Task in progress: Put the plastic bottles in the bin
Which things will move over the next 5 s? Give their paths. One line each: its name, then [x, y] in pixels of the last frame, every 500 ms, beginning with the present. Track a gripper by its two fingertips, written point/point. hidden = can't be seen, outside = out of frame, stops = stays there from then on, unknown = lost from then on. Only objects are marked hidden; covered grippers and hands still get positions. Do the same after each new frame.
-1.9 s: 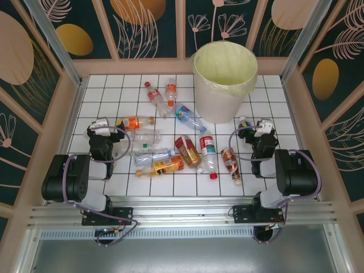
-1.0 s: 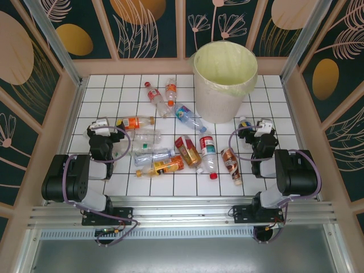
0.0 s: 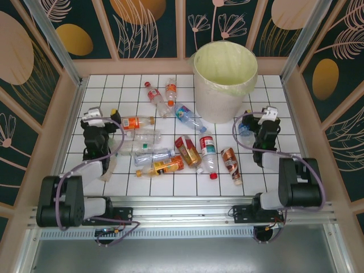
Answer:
clear water bottle with red cap and red-green label: [209, 154] [209, 154] [209, 154] [209, 154] [209, 154] [209, 154] [209, 154] [209, 154] [207, 144] [205, 117] [217, 77]
robot's left gripper: [91, 115]/[112, 110] [100, 115]/[116, 108] [134, 123]/[144, 119] [142, 126]/[150, 123] [147, 127]/[154, 125] [149, 128]/[157, 126] stops
robot's right gripper: [250, 111]/[270, 116] [236, 115]/[254, 121] [213, 126]/[232, 130] [204, 138]/[221, 140] [200, 140]/[217, 141] [200, 144]/[216, 144] [199, 144]/[214, 144] [200, 145]/[213, 144] [200, 137]/[212, 136] [193, 107]/[207, 105] [207, 63]/[222, 62]

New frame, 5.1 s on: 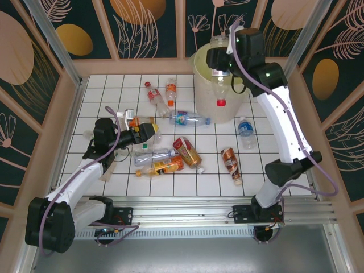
clear water bottle with red cap and red-green label: [220, 68] [225, 55] [229, 42] [227, 51] [226, 61] [224, 71] [223, 77] [222, 81] [222, 85] [221, 89] [221, 91]
robot's right gripper: [211, 55]/[226, 55] [218, 41]/[233, 42] [224, 28]/[239, 30] [223, 35]/[237, 37] [221, 47]/[234, 48] [218, 62]/[230, 62] [217, 69]/[229, 70] [216, 74]/[228, 75] [215, 77]/[229, 78] [214, 77]/[229, 78] [214, 71]/[228, 73]

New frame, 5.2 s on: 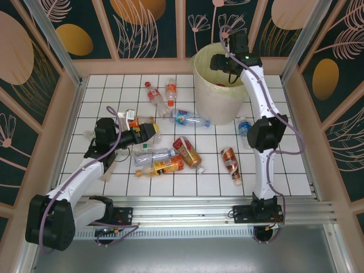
robot's left gripper: [150, 130]/[158, 127] [149, 130]/[158, 127] [144, 126]/[154, 122] [134, 130]/[148, 125] [140, 141]/[156, 141] [155, 156]/[170, 164] [156, 161]/[169, 170] [155, 166]/[167, 174] [160, 163]/[173, 169] [153, 166]/[171, 173] [150, 172]/[167, 179]
robot's right gripper: [215, 65]/[229, 67] [219, 45]/[235, 47] [196, 67]/[212, 66] [181, 116]/[200, 109] [194, 135]/[211, 129] [198, 139]/[215, 133] [199, 140]/[216, 133] [200, 142]/[217, 136] stops

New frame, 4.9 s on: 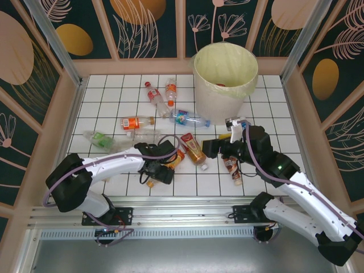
orange juice bottle with yellow cap: [167, 167] [167, 167] [167, 167] [176, 157] [185, 148] [191, 143] [191, 143] [191, 144] [192, 138] [215, 117] [235, 81]
robot's left gripper: [149, 172]/[167, 179] [152, 173]/[167, 179] [155, 173]/[166, 178] [170, 160]/[183, 164] [184, 154]/[195, 156] [185, 155]/[196, 157] [187, 155]/[197, 156] [187, 155]/[197, 156] [183, 148]/[199, 151] [169, 131]/[186, 140] [164, 130]/[182, 141]
robot's right gripper: [202, 142]/[218, 138] [202, 142]/[219, 138] [204, 140]/[220, 137] [201, 134]/[215, 138] [192, 131]/[205, 134] [189, 129]/[200, 132] [190, 128]/[199, 131] [190, 128]/[198, 130] [193, 123]/[201, 125] [215, 103]/[225, 106] [235, 67]/[249, 70]

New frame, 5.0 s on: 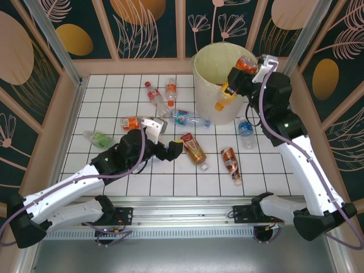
orange juice bottle with yellow cap: [235, 82] [240, 59] [234, 57] [228, 68] [225, 79] [225, 79] [225, 82] [225, 85] [227, 87] stops
robot's right gripper: [234, 69]/[248, 72] [241, 44]/[256, 47] [232, 40]/[247, 42] [222, 55]/[236, 55] [220, 68]/[232, 68] [219, 70]/[232, 70] [218, 75]/[231, 76] [217, 77]/[232, 78] [216, 73]/[232, 75] [216, 66]/[232, 68] [217, 56]/[233, 58]

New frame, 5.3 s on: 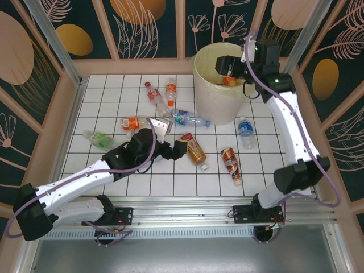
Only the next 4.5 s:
robot's left gripper: [167, 133]/[186, 142] [167, 137]/[186, 145] [160, 144]/[179, 153] [160, 143]/[180, 150] [160, 144]/[178, 148] [152, 139]/[170, 145] [145, 140]/[163, 148] stops
robot's right gripper: [218, 63]/[233, 65] [204, 106]/[219, 103] [203, 133]/[218, 131] [195, 142]/[210, 138] [194, 147]/[210, 143] [190, 154]/[206, 148] [185, 150]/[201, 143] [185, 152]/[200, 145] [184, 151]/[197, 144] [185, 150]/[197, 145]

